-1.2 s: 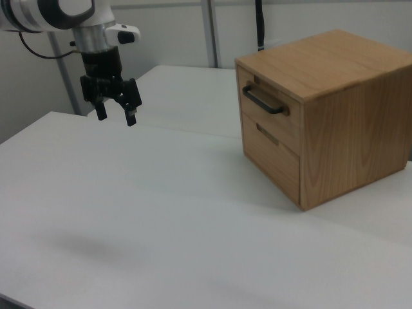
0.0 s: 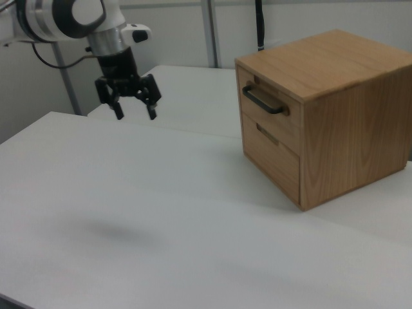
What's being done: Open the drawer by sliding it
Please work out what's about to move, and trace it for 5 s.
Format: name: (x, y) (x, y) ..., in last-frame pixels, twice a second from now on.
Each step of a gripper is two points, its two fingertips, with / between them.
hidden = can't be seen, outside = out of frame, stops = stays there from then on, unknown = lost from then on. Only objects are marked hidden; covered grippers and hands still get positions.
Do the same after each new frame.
wooden drawer with black handle: (269, 108) (269, 108) (269, 108) (269, 108) (269, 108) (269, 108) (269, 108) (268, 109) (263, 112) (257, 115) (254, 116)
gripper: (153, 119)/(123, 119) (195, 95)/(164, 107) (225, 89)/(198, 109) (247, 88)/(226, 111) (259, 86)/(244, 108) (266, 96)/(257, 111) (263, 95)/(256, 108) (261, 100)/(258, 105) (259, 100)/(255, 106) (231, 107)/(228, 112) (198, 104)/(198, 105)

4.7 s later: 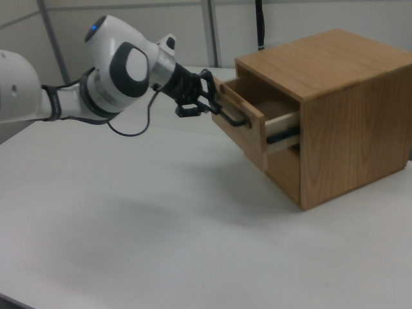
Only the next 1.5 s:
gripper: (220, 107)/(217, 112) (199, 104)/(198, 105) (173, 108)/(162, 115) (131, 114)/(109, 116)

